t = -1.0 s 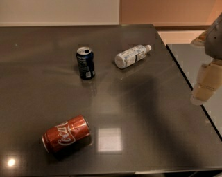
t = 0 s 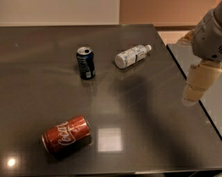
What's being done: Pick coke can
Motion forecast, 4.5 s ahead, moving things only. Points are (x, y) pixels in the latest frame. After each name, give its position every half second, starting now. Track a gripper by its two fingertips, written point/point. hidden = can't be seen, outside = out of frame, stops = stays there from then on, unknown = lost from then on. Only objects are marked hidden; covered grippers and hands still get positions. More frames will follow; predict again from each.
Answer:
red Coca-Cola can: (66, 134) (66, 134) (66, 134) (66, 134) (66, 134) (66, 134) (66, 134) (66, 134) (66, 134) (68, 126)
robot gripper with beige fingers: (188, 104)/(177, 43) (163, 108)/(146, 48) (138, 112)/(117, 54) (122, 118)/(99, 64) (111, 127)/(87, 74) (101, 138)/(76, 85) (94, 147)/(68, 95) (87, 150)/(63, 106) (77, 145)/(65, 122) (78, 136)/(68, 114)

